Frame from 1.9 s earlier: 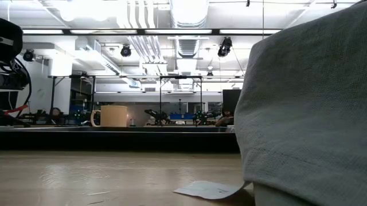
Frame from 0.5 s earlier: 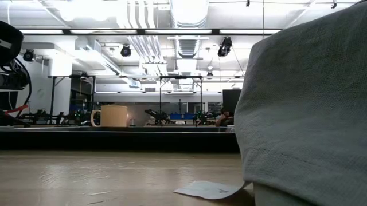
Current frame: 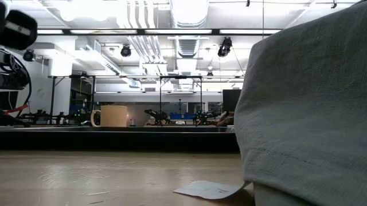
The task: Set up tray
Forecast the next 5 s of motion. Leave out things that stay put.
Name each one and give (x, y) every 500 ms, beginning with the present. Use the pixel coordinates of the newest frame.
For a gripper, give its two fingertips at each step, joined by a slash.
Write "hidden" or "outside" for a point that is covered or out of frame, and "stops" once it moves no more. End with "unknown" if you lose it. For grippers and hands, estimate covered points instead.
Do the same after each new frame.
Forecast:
robot's left gripper: outside outside outside outside outside (98, 18)/(101, 16) (101, 16)/(104, 13) (128, 51)/(129, 48) (124, 60)/(126, 59) (131, 81)/(133, 80) (124, 96)/(126, 96)

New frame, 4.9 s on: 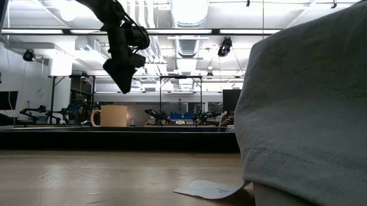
beige mug: (112, 117) (112, 117) (112, 117) (110, 112) (107, 105) (102, 107) (98, 113) (97, 115) stops
robot's left gripper: (125, 95)/(128, 95) (120, 105)/(122, 105) (116, 113)/(118, 113) (115, 111)/(115, 111) (113, 98)/(113, 98) (105, 99)/(105, 99) (104, 106)/(104, 106) (101, 110)/(101, 110) (101, 110)/(101, 110) (100, 110)/(100, 110) (101, 108)/(100, 107)

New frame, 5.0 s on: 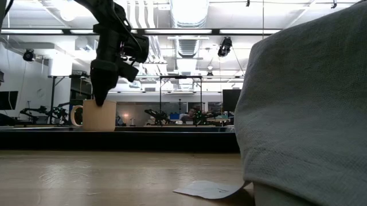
robot's left gripper: (101, 108)/(100, 107) (106, 100)/(106, 99) (115, 95)/(115, 94) (134, 66)/(133, 63) outside outside outside outside outside outside outside

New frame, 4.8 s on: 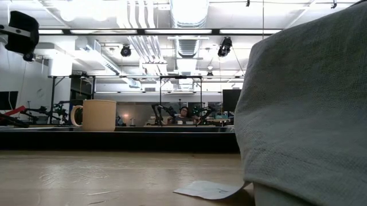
robot's right gripper: (332, 65)/(324, 67) (332, 64)/(323, 66) (329, 38)/(321, 40) outside (301, 5)/(302, 6) (294, 48)/(294, 49) (285, 63)/(284, 63) (278, 86)/(278, 85) (277, 112)/(275, 110) (269, 129)/(266, 125) (270, 147)/(268, 141)

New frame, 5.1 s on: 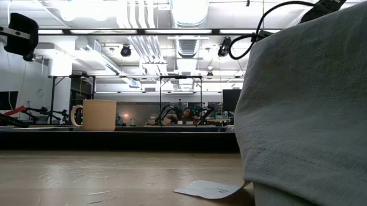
white plate: (263, 129) (263, 129) (258, 127) (241, 118) (223, 110) (205, 101) (177, 111) (142, 123) (100, 130) (89, 126) (81, 116)
robot's right gripper: (270, 147)/(268, 141) (271, 146)/(270, 144) (266, 141)/(266, 141) (252, 128)/(252, 128) (238, 116)/(238, 116) (229, 108)/(229, 108) (208, 113)/(208, 113) (167, 130)/(167, 130) (131, 141)/(131, 141) (119, 134)/(119, 134) (105, 121)/(105, 121)

